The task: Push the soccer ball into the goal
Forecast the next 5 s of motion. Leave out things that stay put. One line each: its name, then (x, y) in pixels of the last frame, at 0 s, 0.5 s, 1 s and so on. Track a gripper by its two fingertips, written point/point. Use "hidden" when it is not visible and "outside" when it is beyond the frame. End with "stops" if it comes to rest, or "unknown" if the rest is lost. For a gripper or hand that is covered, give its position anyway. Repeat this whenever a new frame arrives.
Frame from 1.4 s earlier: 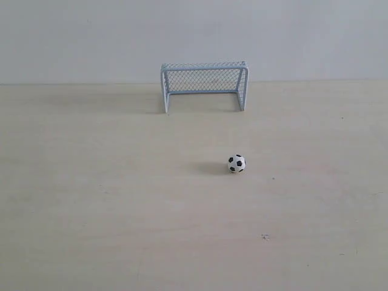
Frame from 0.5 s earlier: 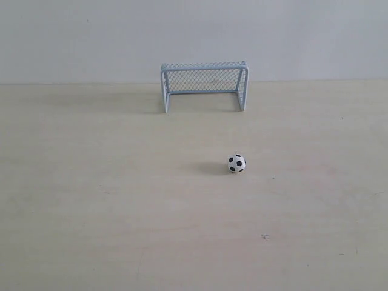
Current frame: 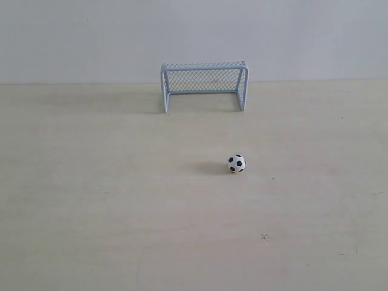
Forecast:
black robot gripper: outside outside outside outside (323, 139)/(380, 164) (295, 150)/(345, 166) (267, 166)/(311, 176) (251, 180)/(294, 191) (244, 187)/(285, 199) (247, 194)/(288, 204) (238, 156)/(270, 169)

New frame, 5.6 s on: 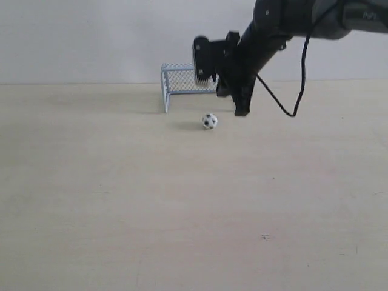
black and white soccer ball: (210, 121) (179, 108) (174, 108) (174, 113) (171, 122) (167, 130) (159, 147) (150, 166) (133, 200) (118, 231) hidden
black robot gripper: (222, 95)/(241, 115) (271, 168)/(295, 181) (291, 205)/(331, 236) (286, 229)/(358, 270) (283, 216)/(361, 264) (283, 195)/(358, 249) outside outside outside outside outside

